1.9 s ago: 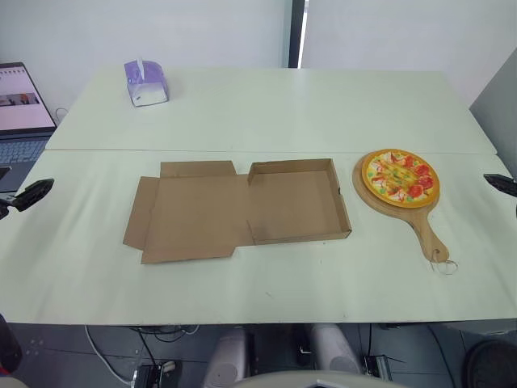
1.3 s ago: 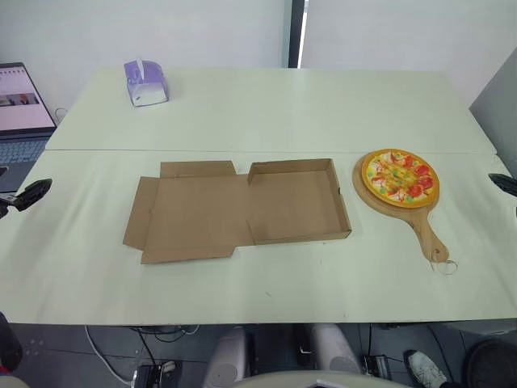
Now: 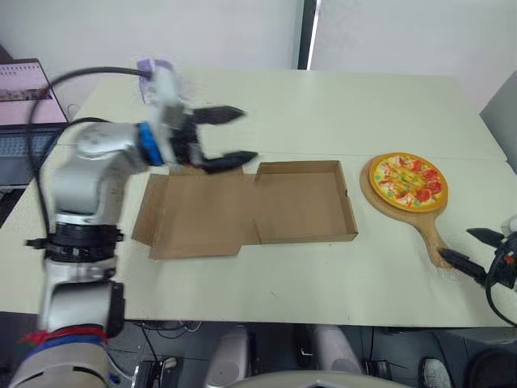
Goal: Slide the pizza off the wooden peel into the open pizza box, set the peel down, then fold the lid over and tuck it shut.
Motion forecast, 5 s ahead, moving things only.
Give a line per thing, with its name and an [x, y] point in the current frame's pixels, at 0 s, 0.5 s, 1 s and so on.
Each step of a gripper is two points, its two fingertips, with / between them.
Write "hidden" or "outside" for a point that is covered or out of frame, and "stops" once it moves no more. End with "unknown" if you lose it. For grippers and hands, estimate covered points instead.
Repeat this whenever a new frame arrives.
toy pizza: [409, 182] [405, 181] [407, 182] [404, 180] [382, 136] [348, 110] [316, 125] [308, 154] [303, 200] [304, 201] [305, 205]
wooden pizza peel: [409, 200] [405, 199] [408, 200] [405, 198] [384, 154] [353, 124] [324, 135] [318, 143] [317, 139] [325, 124] [377, 148]
left gripper: [258, 154]/[246, 113] [328, 210]/[325, 156] [333, 218]/[326, 164] [331, 218]/[325, 164] [311, 187]/[299, 136] [279, 164]/[263, 118] [249, 164]/[232, 121] [242, 164]/[224, 120] [239, 167]/[221, 122] [239, 166]/[221, 122] [262, 154]/[246, 106]
right gripper: [438, 251]/[466, 230] [419, 245]/[450, 231] [410, 232]/[437, 224] [414, 228]/[433, 224] [404, 189]/[421, 180] [383, 161]/[397, 146] [361, 166]/[371, 149] [356, 171]/[365, 154] [356, 170]/[364, 152] [363, 157]/[372, 138] [405, 182]/[419, 169]

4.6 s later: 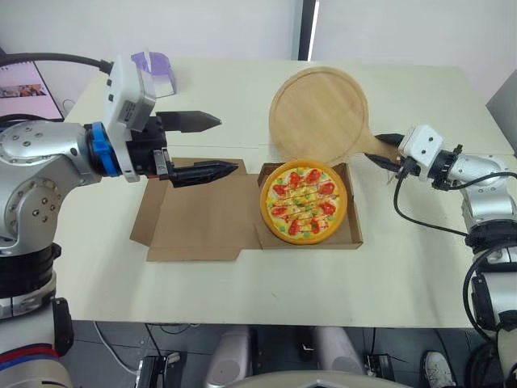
toy pizza: [304, 201] [306, 205] [305, 208] [301, 208] [299, 208] [305, 208] [304, 208] [303, 208] [302, 209] [299, 209] [289, 209]
wooden pizza peel: [327, 121] [390, 155] [435, 186] [449, 208] stops
cardboard pizza box: [246, 209] [249, 208] [249, 208] [245, 209] [242, 210] [249, 208] [246, 206] [243, 205] [241, 203] [238, 201] [228, 195]
left gripper: [239, 166]/[221, 122] [268, 152]/[252, 102] [297, 159]/[288, 105] [310, 188]/[308, 135] [253, 185]/[235, 154] [171, 252]/[168, 256] [172, 249]/[170, 254] [173, 246]/[172, 251] [174, 242]/[174, 249] [170, 238]/[171, 243] [156, 221]/[157, 226]
right gripper: [364, 154]/[374, 136] [415, 189]/[430, 178] [448, 220]/[469, 216] [438, 221]/[465, 215] [359, 145]/[387, 110] [257, 179]/[263, 132] [254, 184]/[260, 136] [251, 189]/[256, 140] [248, 194]/[252, 144] [247, 193]/[251, 143] [263, 185]/[269, 138]

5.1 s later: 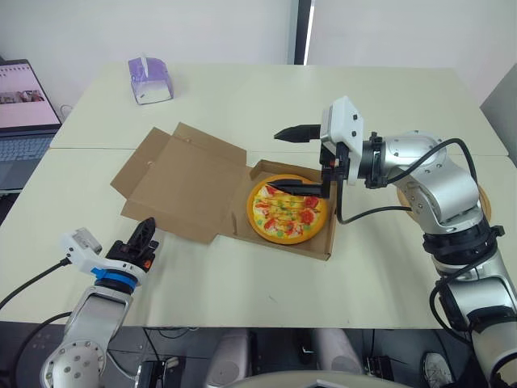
toy pizza: [287, 209] [289, 209] [290, 209] [290, 206] [287, 203] [282, 204] [275, 208] stops
cardboard pizza box: [225, 193] [231, 197] [232, 196] [235, 183] [249, 164] [267, 151] [276, 149] stops
left gripper: [153, 217]/[153, 222] [154, 213]/[155, 217] [155, 208]/[155, 213] [158, 187]/[158, 191] [176, 145]/[176, 149] [205, 111]/[205, 115] [229, 94]/[227, 98] [229, 94]/[227, 98] [233, 90]/[231, 94] stops
right gripper: [267, 183]/[273, 137] [265, 185]/[271, 138] [265, 185]/[271, 138] [295, 175]/[302, 138] [338, 174]/[345, 158] [336, 208]/[338, 201] [323, 231]/[325, 229] [340, 181]/[343, 174] [321, 99]/[351, 78] [330, 96]/[342, 88] [326, 100]/[341, 95]

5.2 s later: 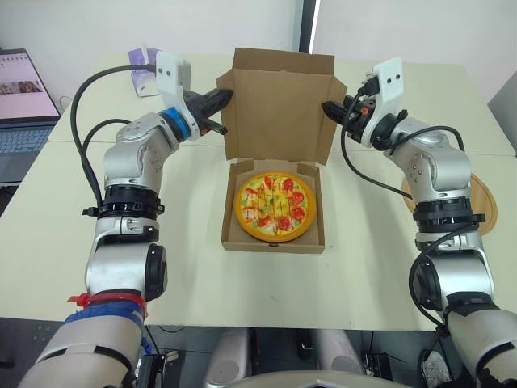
toy pizza: [275, 207] [275, 207] [277, 197] [276, 192] [274, 191] [272, 191] [271, 192] [270, 192] [269, 193] [268, 194] [266, 196]
wooden pizza peel: [455, 210] [455, 210] [452, 208] [448, 205] [446, 204] [445, 203] [445, 203] [445, 203] [443, 203] stops
cardboard pizza box: [278, 147] [278, 147] [279, 134] [277, 131] [271, 134] [268, 137] [268, 141] [268, 145] [268, 163] [267, 180] [264, 190]
left gripper: [233, 91]/[232, 95] [233, 91]/[232, 95] [233, 78]/[231, 81] [228, 79]/[225, 80] [232, 87]/[207, 83] [232, 91]/[201, 85] [224, 91]/[206, 89] [217, 91]/[212, 93] [217, 117]/[212, 118] [216, 140]/[212, 141] [215, 154]/[211, 154]
right gripper: [321, 104]/[343, 97] [330, 98]/[336, 95] [330, 83]/[335, 81] [326, 78]/[331, 77] [318, 80]/[323, 79] [315, 87]/[320, 86] [315, 97]/[320, 96] [315, 107]/[320, 106] [314, 126]/[319, 125] [310, 146]/[317, 144] [294, 171]/[313, 164]

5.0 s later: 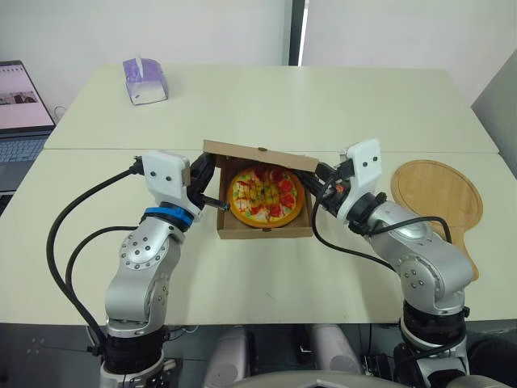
wooden pizza peel: [440, 205] [446, 209] stops
cardboard pizza box: [264, 190] [270, 194] [271, 196] stops
left gripper: [215, 154]/[211, 154] [219, 157]/[215, 157] [217, 164]/[213, 164] [218, 179]/[211, 177] [212, 198]/[195, 189] [200, 145]/[197, 142] [236, 186]/[233, 183] [241, 185]/[238, 183] [243, 185]/[240, 183] [244, 190]/[241, 188] [245, 194]/[242, 192]
right gripper: [294, 171]/[313, 164] [302, 190]/[327, 168] [326, 124]/[335, 112] [304, 147]/[306, 144] [298, 158]/[301, 156] [295, 173]/[298, 171] [301, 187]/[304, 179] [308, 217]/[311, 186] [302, 227]/[307, 187] stops

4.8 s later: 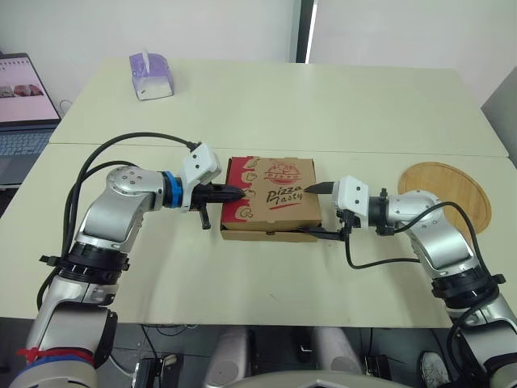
cardboard pizza box: [271, 199] [271, 199] [273, 199] [271, 199] [270, 199] [271, 199] [271, 200] [271, 200] [278, 207] [287, 218] [292, 227]
left gripper: [246, 194]/[242, 192] [245, 195]/[242, 192] [246, 195]/[243, 192] [246, 195]/[243, 193] [243, 194]/[240, 192] [228, 188]/[225, 186] [213, 182]/[211, 180] [219, 193]/[217, 191] [233, 209]/[231, 207] [241, 221]/[239, 218] [246, 230]/[244, 227]
right gripper: [296, 230]/[304, 190] [306, 216]/[313, 183] [333, 192]/[334, 190] [321, 222]/[323, 218] [328, 210]/[329, 208] [330, 203]/[331, 200] [332, 195]/[334, 193] [323, 200]/[325, 198] [323, 213]/[325, 210] [332, 224]/[334, 222] [339, 234]/[341, 231]

